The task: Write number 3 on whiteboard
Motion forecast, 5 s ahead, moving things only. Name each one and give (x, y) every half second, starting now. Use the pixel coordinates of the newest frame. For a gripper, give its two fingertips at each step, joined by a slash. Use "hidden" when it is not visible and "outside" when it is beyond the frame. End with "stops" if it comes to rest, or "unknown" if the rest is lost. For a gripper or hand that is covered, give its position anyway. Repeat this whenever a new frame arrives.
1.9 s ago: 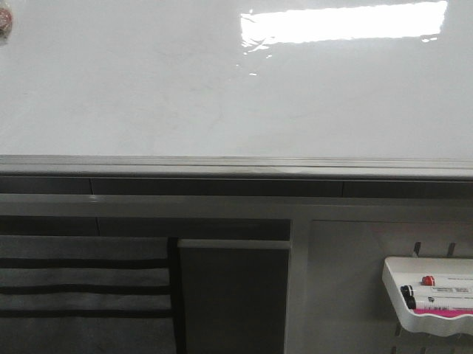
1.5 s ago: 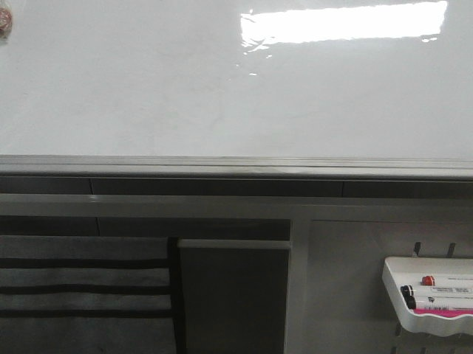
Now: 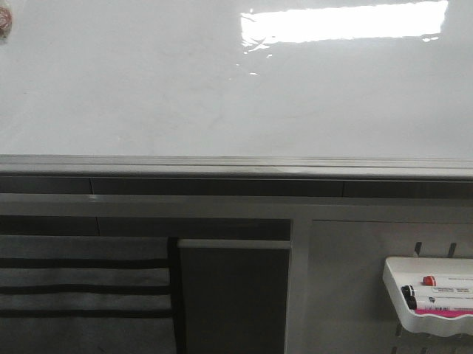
black marker with taped red magnet: (4, 21) (4, 21) (4, 21) (4, 21) hidden (3, 15) (37, 11) (110, 19) (158, 19) (203, 15) (247, 12)
left gripper: outside outside outside outside (10, 41)/(8, 7) (1, 41)/(9, 9) outside (89, 66)/(83, 41) (115, 74)/(108, 46) outside outside

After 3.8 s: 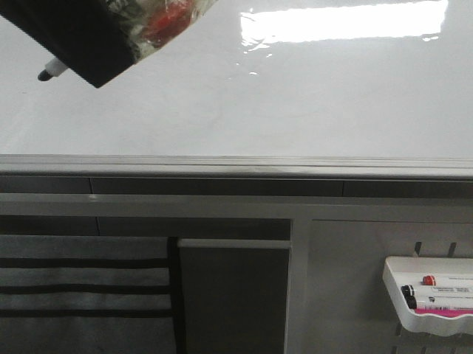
black marker with taped red magnet: (140, 21) (185, 17) (229, 13) (263, 10) (254, 7) (245, 5) (254, 10) (272, 28) (297, 55) (251, 88) (242, 73)
right gripper: outside outside outside outside outside outside outside (295, 27)/(278, 21) (322, 52)/(304, 46) (274, 88)/(255, 83) (251, 88)/(232, 83)

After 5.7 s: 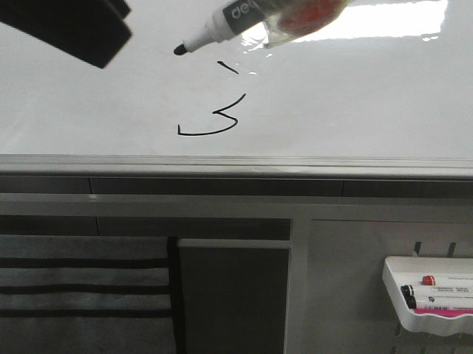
black marker with taped red magnet: (281, 15) (283, 15) (284, 16) (245, 12) (114, 16) (10, 39) (13, 52) stops
left gripper: (116, 52)/(124, 13) (252, 79)/(236, 45) (254, 69)/(241, 41) (221, 58)/(210, 32) (103, 51)/(98, 30) (2, 83)/(6, 66) (4, 106)/(15, 86) (7, 107)/(16, 86) outside outside outside

